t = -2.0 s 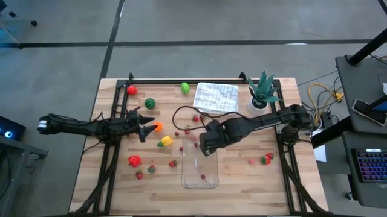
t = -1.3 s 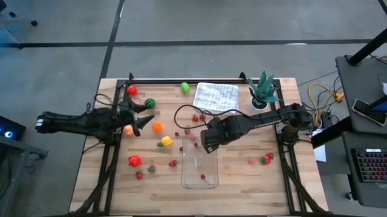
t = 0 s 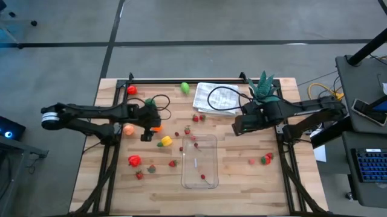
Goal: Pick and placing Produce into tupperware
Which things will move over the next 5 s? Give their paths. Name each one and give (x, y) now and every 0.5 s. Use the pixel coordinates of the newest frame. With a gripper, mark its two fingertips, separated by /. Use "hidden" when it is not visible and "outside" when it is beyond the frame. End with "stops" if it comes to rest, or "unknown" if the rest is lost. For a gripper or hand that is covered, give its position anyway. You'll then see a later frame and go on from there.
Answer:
orange toy fruit: (157, 127) (157, 127) (157, 127) (160, 122) (173, 115) (184, 126) (195, 140) (206, 155) stops
robot's left gripper: (159, 121)/(157, 131) (159, 121)/(158, 130) (157, 122)/(156, 131) (158, 120)/(158, 128) (176, 107)/(176, 116) (188, 129)/(186, 139) (196, 140)/(198, 148) (183, 131)/(187, 143) (147, 89)/(156, 96) (149, 93)/(154, 101) (146, 98)/(150, 106)
robot's right gripper: (241, 125)/(251, 122) (244, 123)/(253, 120) (243, 123)/(252, 119) (243, 123)/(252, 119) (234, 123)/(242, 120) (230, 122)/(238, 118) (238, 128)/(244, 121) (245, 132)/(251, 124) (245, 117)/(253, 111) (243, 118)/(252, 113) (241, 119)/(250, 115)

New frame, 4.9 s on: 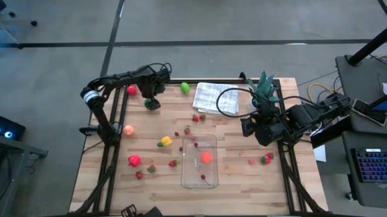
green toy watermelon: (150, 104) (150, 104) (150, 104) (150, 105) (149, 106) hidden (162, 102) (180, 132) (194, 149) (195, 164) (195, 176)
robot's left gripper: (146, 96)/(150, 105) (149, 100)/(153, 108) (150, 100)/(155, 108) (148, 100)/(154, 110) (146, 104)/(151, 113) (148, 103)/(152, 111) (161, 102)/(164, 110) (184, 127)/(184, 139) (195, 145)/(197, 156) (194, 148)/(198, 162) (188, 144)/(191, 158)
robot's right gripper: (241, 119)/(250, 115) (241, 120)/(250, 115) (241, 120)/(250, 115) (241, 119)/(250, 115) (241, 119)/(250, 115) (241, 119)/(250, 115) (241, 120)/(250, 115) (241, 124)/(250, 118) (245, 136)/(252, 130) (250, 148)/(256, 141) (270, 160)/(278, 153)

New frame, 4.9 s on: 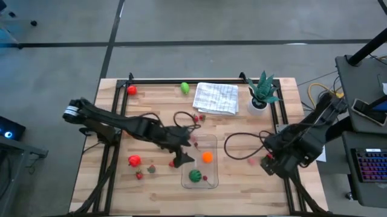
red toy strawberry: hidden hidden hidden hidden hidden hidden hidden (233, 157) hidden hidden (196, 170)
robot's left gripper: (191, 145)/(194, 159) (179, 140)/(183, 154) (178, 136)/(179, 151) (178, 134)/(179, 150) (178, 134)/(179, 150) (178, 134)/(179, 150) (178, 134)/(179, 150) (177, 130)/(181, 145) (166, 130)/(172, 142) stops
robot's right gripper: (266, 161)/(273, 153) (264, 159)/(274, 159) (263, 161)/(274, 161) (263, 160)/(273, 161) (262, 160)/(273, 160) (260, 160)/(268, 160) (255, 160)/(263, 160) (228, 162)/(234, 157) (208, 161)/(213, 155) (204, 159)/(212, 150) (240, 157)/(252, 150)

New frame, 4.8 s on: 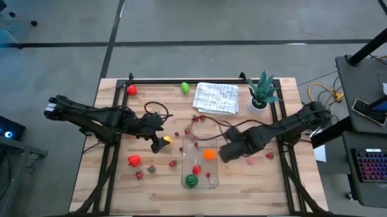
small pink toy fruit: (250, 162) hidden hidden hidden hidden hidden hidden (195, 162) stops
robot's right gripper: (226, 152)/(237, 145) (241, 165)/(253, 161) (244, 162)/(256, 160) (249, 160)/(256, 159) (248, 161)/(253, 160) (226, 156)/(229, 154) (203, 153)/(207, 149) (239, 143)/(249, 138) (270, 154)/(277, 147) (271, 158)/(278, 151) (267, 157)/(276, 155)

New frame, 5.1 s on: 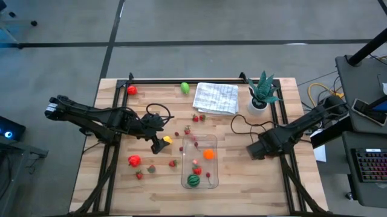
yellow toy pineapple: (165, 142) (165, 142) (165, 142) (165, 142) hidden (165, 142) (165, 142) (166, 142) (166, 142) (170, 144) (181, 149)
robot's left gripper: (164, 130)/(170, 143) (165, 130)/(171, 143) (166, 130)/(170, 145) (167, 134)/(170, 146) (166, 134)/(169, 144) (162, 136)/(165, 146) (163, 134)/(167, 145) (164, 136)/(168, 146) (166, 137)/(169, 145) (171, 139)/(173, 145) (187, 134)/(187, 142)
robot's right gripper: (266, 157)/(275, 156) (260, 161)/(269, 159) (248, 161)/(257, 158) (242, 161)/(250, 157) (241, 164)/(250, 160) (244, 164)/(252, 160) (243, 164)/(252, 160) (243, 164)/(252, 160) (244, 163)/(252, 160) (243, 163)/(252, 160) (241, 159)/(249, 156)

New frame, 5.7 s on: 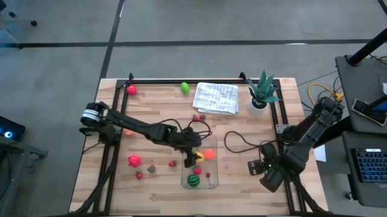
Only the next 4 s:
robot's left gripper: (200, 146)/(201, 157) (198, 137)/(199, 150) (189, 125)/(190, 139) (186, 128)/(187, 142) (184, 113)/(188, 126) (183, 104)/(187, 118) (184, 108)/(186, 122) (182, 107)/(185, 121) (181, 99)/(185, 112)
robot's right gripper: (256, 166)/(265, 165) (260, 171)/(270, 169) (251, 174)/(258, 168) (254, 165)/(259, 157) (260, 170)/(267, 164) (264, 186)/(273, 181) (262, 186)/(272, 183) (265, 177)/(275, 178) (268, 155)/(278, 157)

